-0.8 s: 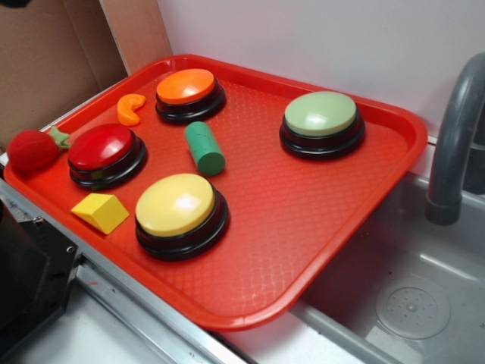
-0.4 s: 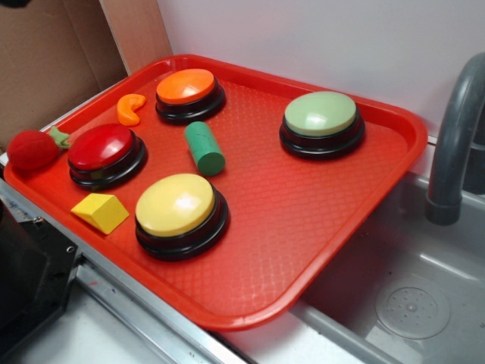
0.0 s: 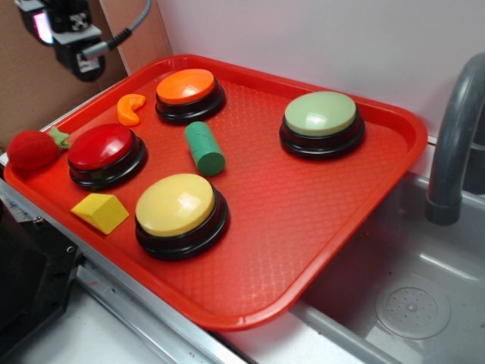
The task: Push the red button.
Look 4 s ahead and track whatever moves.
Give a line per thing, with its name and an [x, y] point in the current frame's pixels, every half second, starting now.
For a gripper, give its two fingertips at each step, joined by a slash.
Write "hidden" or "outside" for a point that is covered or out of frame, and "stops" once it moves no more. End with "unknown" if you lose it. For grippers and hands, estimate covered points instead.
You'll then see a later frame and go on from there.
robot's right gripper: [50, 46]/[84, 73] [65, 103]/[96, 132] [76, 140]/[104, 164] [72, 119]/[101, 144] [63, 96]/[92, 120] [59, 86]/[89, 109] [50, 78]/[81, 98] [42, 67]/[74, 85] [37, 56]/[69, 73]

